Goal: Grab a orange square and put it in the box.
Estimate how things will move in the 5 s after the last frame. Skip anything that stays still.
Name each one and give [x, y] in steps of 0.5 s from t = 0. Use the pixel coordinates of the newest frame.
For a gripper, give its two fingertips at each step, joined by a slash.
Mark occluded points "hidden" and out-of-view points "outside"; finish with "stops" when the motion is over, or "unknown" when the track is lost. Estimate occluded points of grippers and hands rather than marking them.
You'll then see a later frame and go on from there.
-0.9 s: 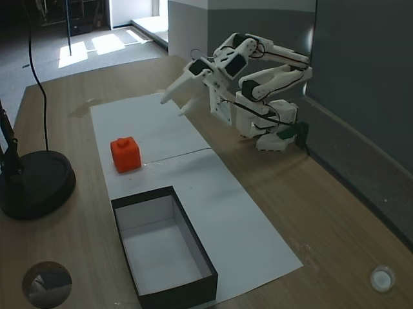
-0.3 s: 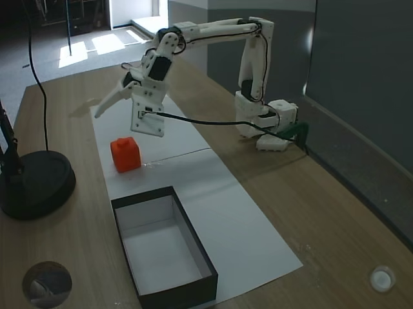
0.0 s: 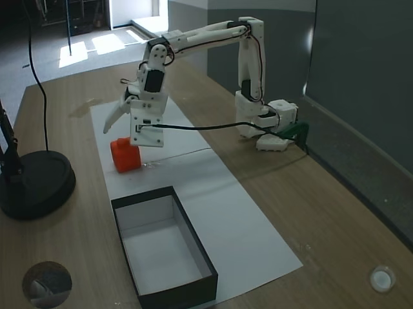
orange cube: [126, 154] [126, 154] [130, 154] [123, 142] [144, 129] [153, 163] [159, 205] [167, 250] [165, 254] [165, 254] hidden
white robot gripper: [105, 133]/[137, 140] [105, 138]/[140, 146] [114, 151]/[139, 157] [110, 140]/[135, 142] [138, 124]/[164, 122] [142, 152]/[172, 148] [142, 187]/[175, 180] [135, 168]/[163, 163] [132, 70]/[137, 73] outside outside

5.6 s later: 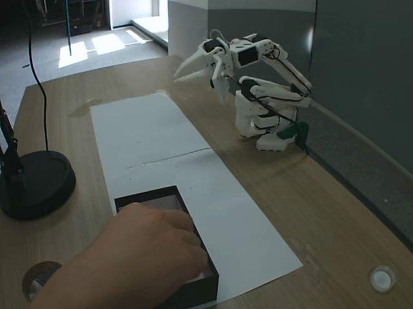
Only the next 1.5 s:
white robot gripper: [174, 77]/[175, 82] [183, 100]/[185, 105] [193, 124]/[196, 127] [198, 138]/[202, 141]

